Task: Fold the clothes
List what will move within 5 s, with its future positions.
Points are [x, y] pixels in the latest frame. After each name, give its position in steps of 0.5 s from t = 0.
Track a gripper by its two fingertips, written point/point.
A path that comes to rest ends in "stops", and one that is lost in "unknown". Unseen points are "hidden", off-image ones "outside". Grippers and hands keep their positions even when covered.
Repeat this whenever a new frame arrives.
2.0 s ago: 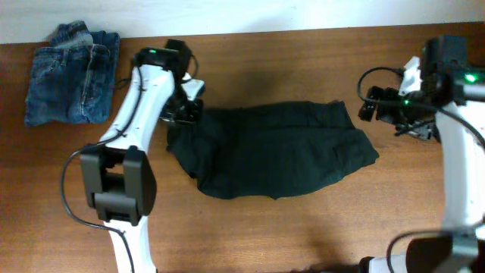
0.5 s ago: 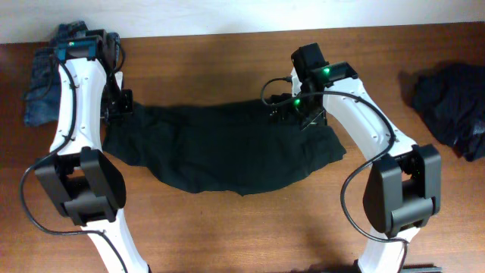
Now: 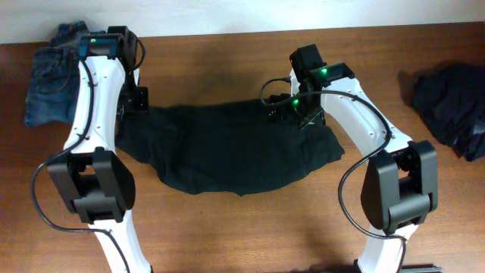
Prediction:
dark green garment: [230, 147] [244, 147] stops
robot's left gripper: [126, 121]/[130, 121] [169, 119]/[178, 120] [173, 112]/[197, 117] [171, 116]/[197, 120] [187, 123]/[191, 124] [186, 132]/[186, 132] [185, 129]/[185, 129] [197, 129]/[197, 129] [205, 132]/[212, 135] [207, 120]/[215, 122] [208, 114]/[208, 114]

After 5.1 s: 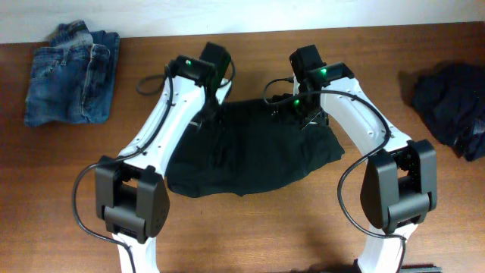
dark green garment: [247, 147] [247, 147] [247, 147] [247, 147] [247, 147] [247, 147] [247, 147] [248, 147] [242, 148] [206, 144] [195, 136]
robot's left gripper: [210, 125]/[210, 125] [223, 151]/[223, 151] [218, 148]/[226, 149] [153, 121]/[190, 125] [164, 129]/[194, 130] [152, 130]/[177, 127] [169, 140]/[188, 134] [181, 146]/[194, 142] [191, 146]/[192, 145] [142, 143]/[143, 143] [122, 115]/[123, 115]

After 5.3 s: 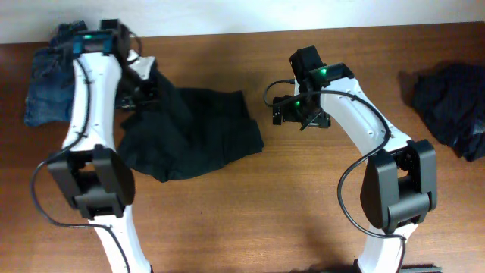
dark green garment: [189, 131] [216, 126] [235, 124] [235, 124] [235, 124] [238, 125] [251, 131] [264, 137] [279, 147] [294, 166] [304, 181]
robot's left gripper: [154, 109]/[155, 109] [200, 98]/[201, 98] [218, 97]/[219, 97] [218, 97]/[219, 97] [218, 97]/[219, 97] [221, 98]/[222, 98] [225, 100]/[226, 100] [254, 112]/[255, 113] [263, 120]/[265, 120] [303, 141]/[304, 141] [320, 172]/[320, 172]
robot's right gripper: [276, 121]/[309, 123] [276, 122]/[309, 124] [270, 117]/[291, 121] [242, 114]/[242, 114] [234, 115]/[234, 115] [218, 123]/[218, 123] [290, 95]/[291, 96] [318, 104]/[320, 105] [326, 100]/[329, 102] [334, 102]/[337, 105] [380, 105]/[383, 111]

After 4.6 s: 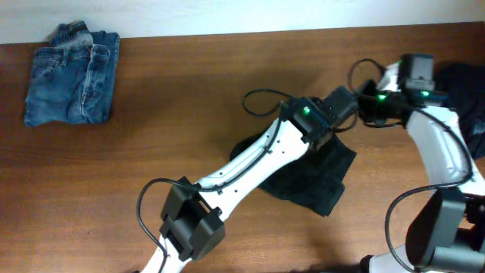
dark green garment: [296, 170] [306, 184] [293, 159] [241, 133] [173, 132] [182, 127] [191, 122] [190, 119] [176, 120] [171, 123] [172, 124]
robot's left gripper: [305, 148]/[305, 148] [321, 176]/[322, 177] [266, 118]/[266, 118] [190, 98]/[190, 98] [109, 108]/[109, 108] [171, 84]/[171, 84] [196, 96]/[197, 96] [176, 95]/[176, 95] [110, 101]/[110, 101] [114, 111]/[114, 111] [109, 113]/[110, 113]
robot's right gripper: [344, 100]/[347, 104] [379, 107]/[382, 113] [376, 112]/[379, 117] [370, 112]/[373, 117] [368, 113]/[371, 117] [367, 116]/[371, 121] [367, 120]/[371, 124] [367, 122]/[372, 126] [365, 123]/[370, 128] [351, 124]/[355, 128] [291, 121]/[294, 122]

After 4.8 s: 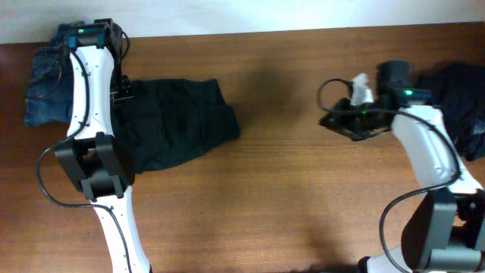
dark green garment: [172, 124] [172, 124] [172, 124] [172, 124] [172, 124] [174, 124] [185, 125] [204, 125] [228, 124] [232, 125] [232, 125]
robot's left gripper: [110, 113]/[110, 113] [109, 113]/[110, 113] [110, 113]/[110, 113] [110, 113]/[110, 113] [110, 113]/[110, 113] [110, 113]/[110, 113] [114, 113]/[116, 113] [131, 111]/[133, 110] [164, 103]/[167, 103] [126, 109]/[160, 106] [170, 94]/[176, 93]
robot's right gripper: [319, 122]/[326, 125] [243, 125]/[243, 125] [218, 137]/[218, 137] [207, 119]/[207, 119] [213, 116]/[213, 116] [220, 120]/[221, 120] [247, 122]/[247, 122] [269, 122]/[269, 122] [302, 127]/[302, 127] [306, 127]/[307, 127] [306, 126]/[307, 127]

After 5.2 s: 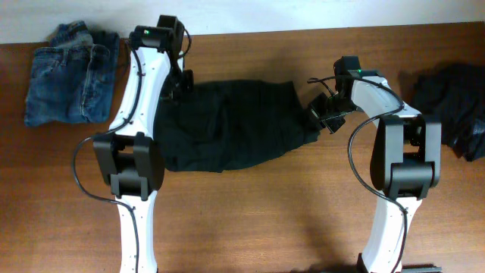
dark green garment: [232, 125] [232, 127] [232, 128] [232, 129] [232, 129] [234, 129] [239, 130] stops
robot's left gripper: [177, 102]/[181, 102] [182, 137]/[183, 137] [177, 126]/[178, 126] [209, 125]/[209, 125] [224, 133]/[224, 133] [192, 98]/[223, 104] [177, 93]/[218, 100] [147, 96]/[189, 98] stops
robot's right gripper: [306, 126]/[307, 127] [306, 126]/[307, 127] [303, 122]/[307, 127] [303, 122]/[307, 127] [302, 121]/[307, 127] [306, 124]/[314, 130] [320, 107]/[354, 115] [310, 128]/[340, 132] [288, 127]/[317, 129] [296, 127]/[326, 129] [296, 131]/[325, 132]

